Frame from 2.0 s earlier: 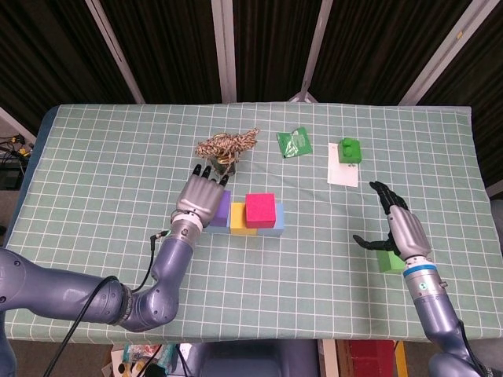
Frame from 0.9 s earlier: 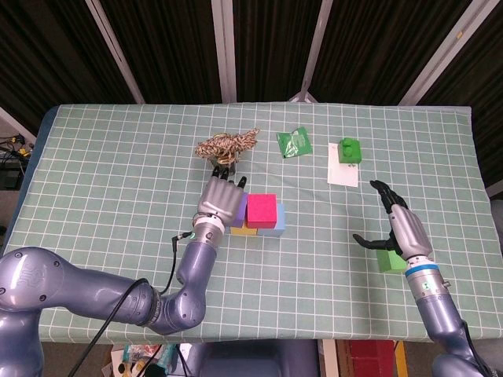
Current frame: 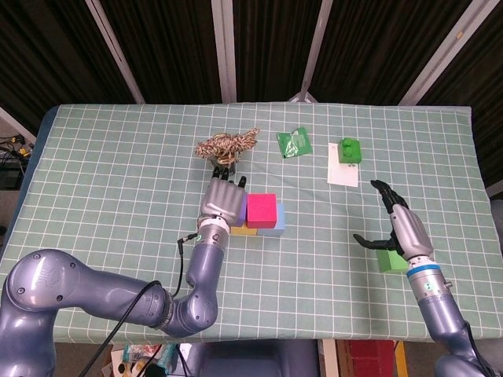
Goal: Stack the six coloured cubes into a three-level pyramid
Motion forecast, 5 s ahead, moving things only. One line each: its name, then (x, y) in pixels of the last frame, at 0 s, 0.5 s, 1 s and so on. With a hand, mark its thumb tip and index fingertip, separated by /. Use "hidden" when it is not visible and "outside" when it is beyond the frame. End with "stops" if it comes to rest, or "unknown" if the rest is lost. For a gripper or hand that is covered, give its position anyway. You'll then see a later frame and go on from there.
left robot hand: (229, 223)/(244, 177) (229, 224)/(245, 177) (227, 224)/(243, 177) (228, 224)/(243, 177) (228, 225)/(244, 178) (228, 225)/(244, 178) (227, 225)/(243, 178) (227, 225)/(243, 178) (226, 226)/(242, 178) (222, 227)/(240, 176) (211, 231)/(231, 176)

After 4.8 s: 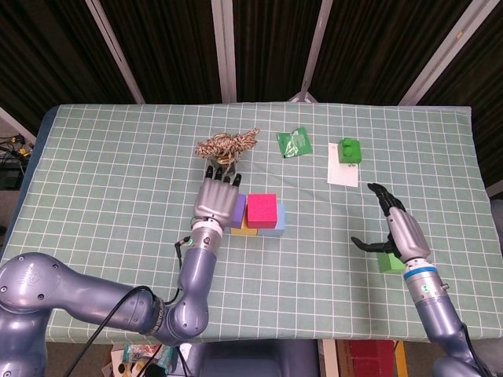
left robot hand: (220, 228)/(239, 174) (200, 234)/(222, 178) (180, 242)/(198, 190) (180, 246)/(197, 198) (194, 252)/(212, 206) (199, 255)/(219, 209) (195, 251)/(214, 204) (184, 244)/(197, 187) (150, 248)/(152, 187) (121, 255)/(114, 194) (116, 260)/(108, 200)
right robot hand: (351, 238)/(368, 185) (351, 239)/(366, 186) (349, 242)/(363, 190) (347, 245)/(360, 192) (346, 245)/(359, 192) (345, 246)/(359, 192) (346, 246)/(360, 192) (349, 246)/(362, 193) (354, 257)/(360, 203) (364, 269)/(363, 214) (379, 273)/(374, 219)

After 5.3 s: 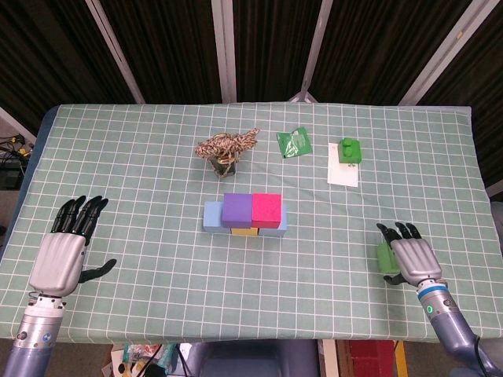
light green cube: (391, 258) (391, 257) (392, 257) (389, 256) (378, 246) (361, 220) (315, 199) (267, 198) (260, 194) (253, 200) (248, 199)
left robot hand: (116, 261)/(108, 200) (117, 262)/(110, 201) (118, 263)/(110, 201) (118, 263)/(111, 202) (117, 261)/(109, 200) (114, 257)/(104, 195) (107, 254)/(94, 190) (100, 252)/(85, 187) stops
right robot hand: (384, 277)/(377, 225) (393, 277)/(386, 225) (396, 275)/(392, 223) (390, 271)/(392, 220) (377, 261)/(385, 210) (360, 237)/(367, 181) (317, 218)/(313, 156) (269, 217)/(258, 153) (262, 212)/(252, 150) (251, 218)/(256, 156) (247, 217)/(253, 156)

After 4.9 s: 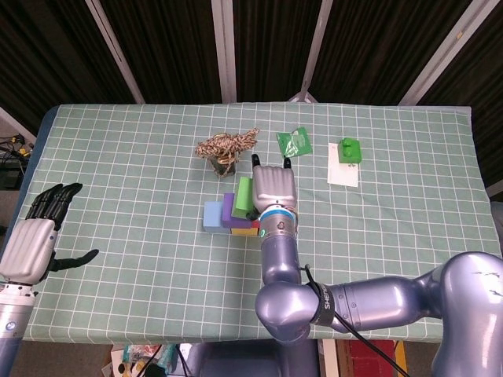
right robot hand: (248, 216)/(255, 155) (244, 219)/(247, 159) (243, 219)/(242, 158) (244, 217)/(242, 157) (248, 216)/(245, 157) stops

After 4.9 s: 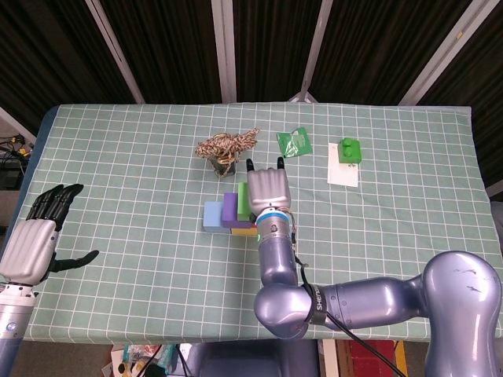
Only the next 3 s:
right robot hand: (251, 218)/(248, 159) (252, 219)/(249, 161) (252, 220)/(249, 161) (251, 220)/(247, 161) (250, 223)/(244, 164) (261, 225)/(254, 164) (319, 217)/(323, 154)

